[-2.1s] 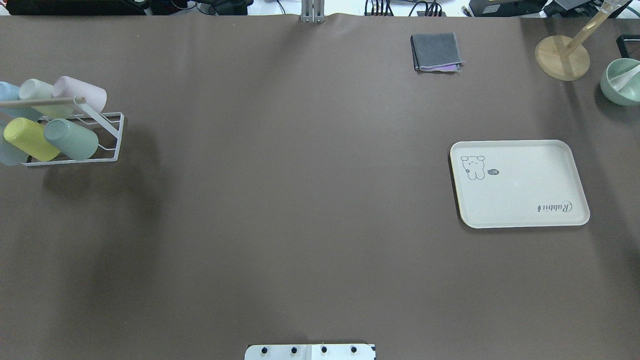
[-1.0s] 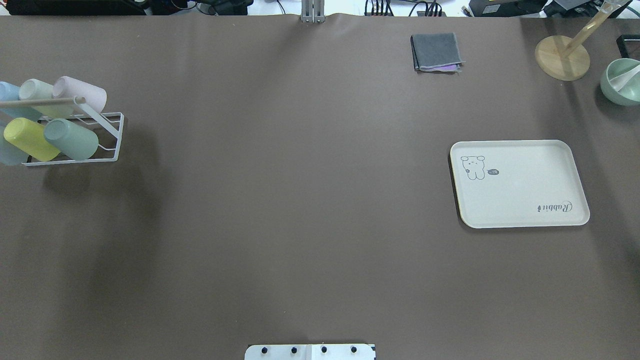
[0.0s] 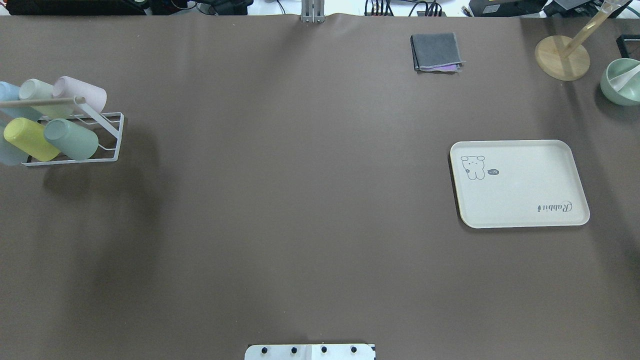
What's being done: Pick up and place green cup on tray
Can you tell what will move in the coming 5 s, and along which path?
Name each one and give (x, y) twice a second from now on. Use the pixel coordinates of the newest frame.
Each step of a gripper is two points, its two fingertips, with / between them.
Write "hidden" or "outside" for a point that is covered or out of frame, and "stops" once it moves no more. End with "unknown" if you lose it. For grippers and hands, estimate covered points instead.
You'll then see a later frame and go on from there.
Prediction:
robot's left gripper: outside outside outside outside outside outside outside/(0, 138) outside (35, 86)/(14, 128) (75, 122)/(45, 154) (88, 135)/(54, 162)
robot's right gripper: outside outside outside outside outside outside (615, 142)/outside (581, 147)/(620, 152) (571, 151)/(607, 155) (566, 167)/(597, 172) (570, 177)/(593, 181)

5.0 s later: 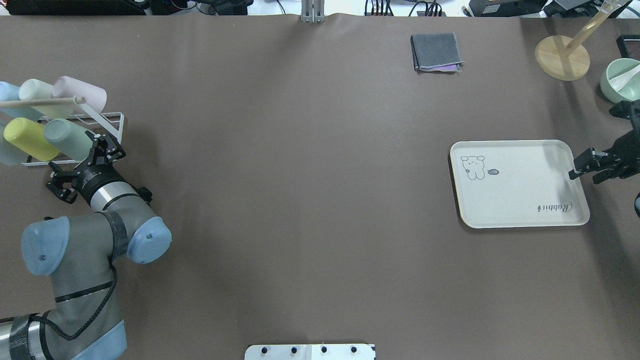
green cup: (71, 139) (71, 139) (71, 139) (71, 139) (71, 139) (71, 139) (71, 139) (69, 138) (68, 134) (57, 126) (43, 117)
white rabbit tray: (519, 184) (519, 184) (516, 180) (506, 174) (436, 176) (348, 181) (316, 198) (310, 209) (311, 214) stops
robot's left gripper: (88, 135)/(54, 163) (89, 135)/(53, 161) (91, 134)/(55, 159) (92, 134)/(57, 158) (92, 132)/(58, 156) (92, 130)/(58, 154) (93, 131)/(60, 154) (87, 132)/(63, 149) (86, 128)/(62, 145) (81, 120)/(57, 138) (63, 111)/(37, 130)
robot's right gripper: (570, 177)/(594, 181) (569, 180)/(589, 183) (574, 182)/(580, 183) (565, 175)/(567, 175) (515, 145)/(516, 146) (415, 166)/(417, 167) (377, 201)/(379, 202) (375, 209)/(377, 209) (373, 210)/(375, 210) (376, 197)/(388, 198) (422, 150)/(454, 156)

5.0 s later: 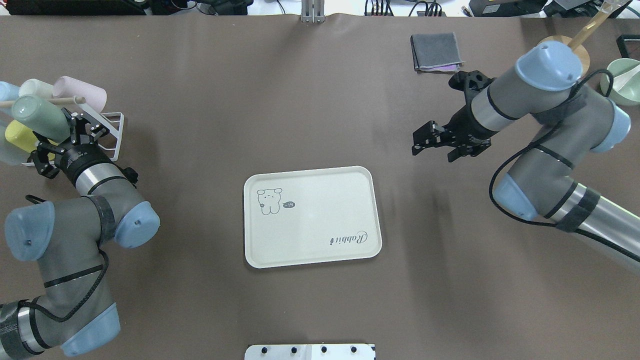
green cup: (43, 118) (52, 100) (99, 93) (144, 104) (189, 115) (236, 138) (270, 159) (292, 170) (314, 182) (315, 189) (315, 196)
robot's left gripper: (64, 111)/(39, 130) (74, 94)/(48, 114) (125, 84)/(105, 107) (160, 83)/(149, 109) (203, 100)/(201, 127) (247, 122)/(251, 150) (285, 147)/(293, 175) (309, 161)/(319, 188) (314, 169)/(325, 194) (315, 178)/(325, 202) (315, 185)/(325, 209)
robot's right gripper: (417, 153)/(448, 158) (532, 132)/(567, 133) outside outside outside outside outside outside outside outside outside

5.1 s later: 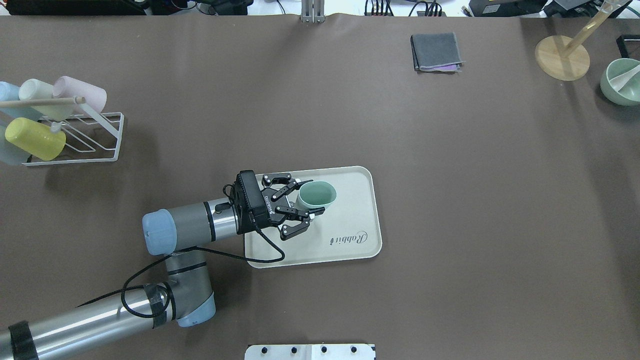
green cup: (315, 197) (314, 198) (310, 200) (303, 203) stops
robot's left gripper: (315, 186)/(325, 210) (314, 187)/(324, 211) (309, 183)/(322, 215) (305, 181)/(319, 216) (312, 171)/(329, 206) (295, 140)/(317, 173) (247, 109)/(272, 138) (203, 104)/(230, 132) (184, 104)/(208, 134) (180, 85)/(198, 120) (144, 60)/(167, 95)

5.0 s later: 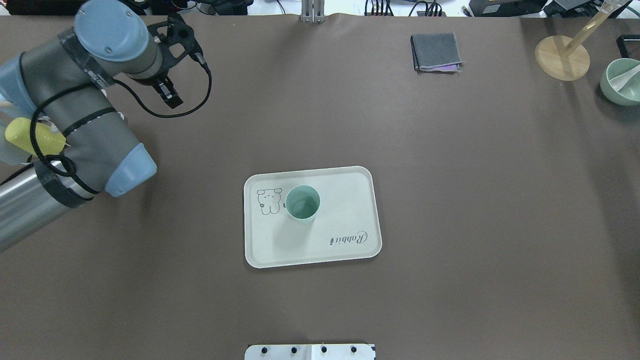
robot's left gripper: (149, 62)/(172, 96) (55, 44)/(86, 72) outside outside outside outside outside outside outside stops

